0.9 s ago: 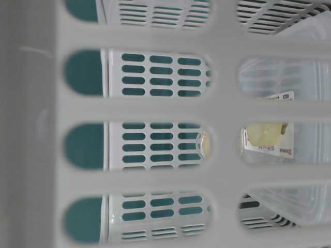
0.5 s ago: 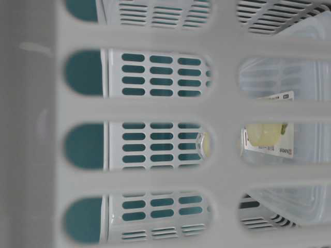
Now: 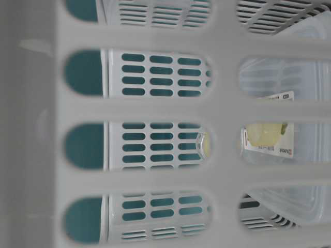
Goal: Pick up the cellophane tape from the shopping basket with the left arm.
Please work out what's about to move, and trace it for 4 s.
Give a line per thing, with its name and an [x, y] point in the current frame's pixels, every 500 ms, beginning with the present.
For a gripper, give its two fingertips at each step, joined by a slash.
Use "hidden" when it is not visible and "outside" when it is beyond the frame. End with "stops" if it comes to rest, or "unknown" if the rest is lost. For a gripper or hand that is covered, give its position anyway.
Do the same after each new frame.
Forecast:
yellowish cellophane tape roll: [264, 123] [264, 123] [264, 123] [264, 123] [264, 123] [193, 120] [93, 117] hidden hidden
black robot gripper: outside [121, 178]/[118, 167] [191, 144]/[177, 134] [265, 122]/[242, 119] [283, 123]/[268, 121] [213, 122]/[205, 120] [109, 116]/[102, 114] outside outside

